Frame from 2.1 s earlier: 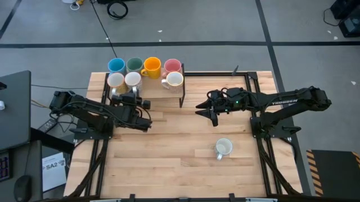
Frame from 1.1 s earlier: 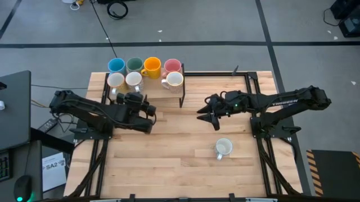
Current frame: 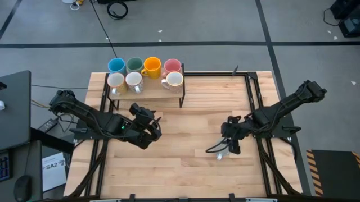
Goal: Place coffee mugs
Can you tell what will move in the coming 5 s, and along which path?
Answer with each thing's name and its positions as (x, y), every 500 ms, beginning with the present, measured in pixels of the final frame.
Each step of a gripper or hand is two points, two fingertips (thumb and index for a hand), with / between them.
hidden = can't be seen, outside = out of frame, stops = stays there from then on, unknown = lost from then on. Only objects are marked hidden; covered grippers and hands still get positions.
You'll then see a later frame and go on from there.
blue and white patterned mug: (223, 148) (223, 148) (223, 148) (223, 148) (224, 148) (211, 142) (198, 127) (196, 119) stops
robot's left gripper: (157, 112)/(161, 117) (157, 112)/(161, 117) (157, 112)/(161, 117) (157, 112)/(161, 117) (157, 112)/(161, 117) (157, 112)/(161, 117) (164, 117)/(168, 123) (185, 124)/(187, 131) (191, 120)/(193, 126) stops
robot's right gripper: (223, 144)/(223, 137) (224, 143)/(224, 137) (223, 142)/(223, 136) (224, 143)/(225, 137) (224, 141)/(224, 139) (212, 137)/(213, 136) (202, 117)/(203, 116) (201, 113)/(202, 113) stops

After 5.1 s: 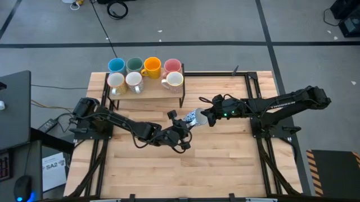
blue and white patterned mug: (196, 118) (195, 117) (191, 117) (187, 113) (182, 111) (186, 116) (189, 122) (193, 133) (195, 137) stops
robot's left gripper: (192, 121)/(193, 124) (192, 121)/(193, 123) (190, 121)/(191, 123) (186, 118)/(188, 120) (183, 115)/(185, 117) (183, 115)/(185, 117) (190, 125)/(191, 127) (194, 139)/(194, 141) (194, 141)/(195, 143) (194, 140)/(195, 143) (194, 136)/(195, 138)
robot's right gripper: (201, 113)/(202, 112) (200, 114)/(202, 112) (200, 115)/(202, 111) (203, 110)/(205, 106) (204, 110)/(205, 106) (204, 110)/(205, 106) (204, 111)/(205, 107) (203, 127)/(202, 122) (200, 134)/(198, 128) (196, 135)/(196, 132) (197, 134)/(197, 133)

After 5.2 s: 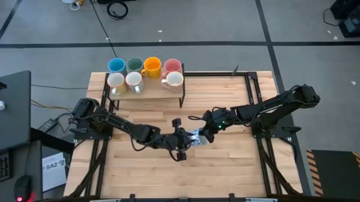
blue and white patterned mug: (197, 137) (197, 138) (197, 138) (197, 138) (197, 138) (197, 138) (196, 138) (188, 127) (175, 107) (166, 97) (157, 91)
robot's left gripper: (194, 134)/(195, 137) (195, 133)/(196, 138) (195, 135)/(196, 138) (195, 135)/(196, 137) (195, 135)/(196, 138) (195, 135)/(195, 138) (194, 135)/(194, 138) (191, 128)/(192, 130) (174, 105)/(176, 107) (163, 99)/(165, 101) (154, 94)/(157, 95)
robot's right gripper: (198, 135)/(198, 134) (199, 137)/(200, 136) (199, 136)/(199, 136) (199, 136)/(200, 135) (199, 137)/(200, 135) (198, 137)/(199, 135) (201, 133)/(201, 131) (207, 128)/(207, 125) stops

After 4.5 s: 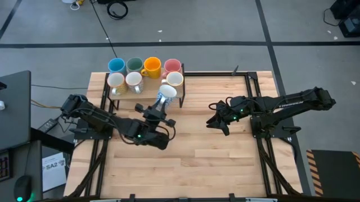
blue and white patterned mug: (166, 97) (157, 91) (152, 84) (152, 81) (152, 80) (154, 81) stops
robot's left gripper: (163, 99)/(165, 101) (154, 94)/(157, 95) (150, 86)/(152, 87) (148, 82)/(151, 83) (148, 80)/(151, 80) (152, 83)/(155, 83) (152, 85)/(155, 85) (153, 87)/(156, 88) (153, 88)/(156, 89) (153, 89)/(156, 90) (152, 90)/(158, 91)

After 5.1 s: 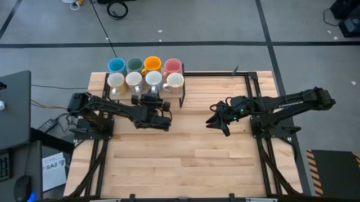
robot's left gripper: (152, 90)/(158, 92) (152, 102)/(158, 106) (162, 121)/(163, 129) (146, 112)/(146, 120) (135, 110)/(136, 117) (131, 105)/(133, 112) (137, 104)/(138, 110) stops
robot's right gripper: (206, 127)/(206, 123) (206, 127)/(206, 123) (206, 127)/(206, 123) (206, 127)/(206, 123) (206, 127)/(206, 123) (206, 127)/(206, 123) (206, 127)/(205, 123) (211, 119)/(210, 115) (219, 110)/(218, 106) (226, 110)/(225, 106) (230, 110)/(229, 106)

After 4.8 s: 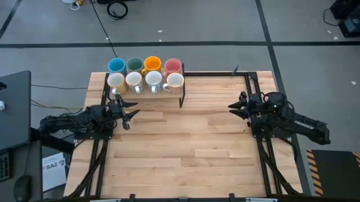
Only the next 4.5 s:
human hand: outside outside outside outside outside outside outside outside (31, 195)/(14, 189) (36, 190)/(20, 181)
robot's left gripper: (139, 104)/(140, 110) (139, 104)/(140, 110) (139, 104)/(140, 110) (139, 104)/(140, 110) (139, 104)/(140, 110) (139, 106)/(140, 111) (141, 114)/(141, 120) stops

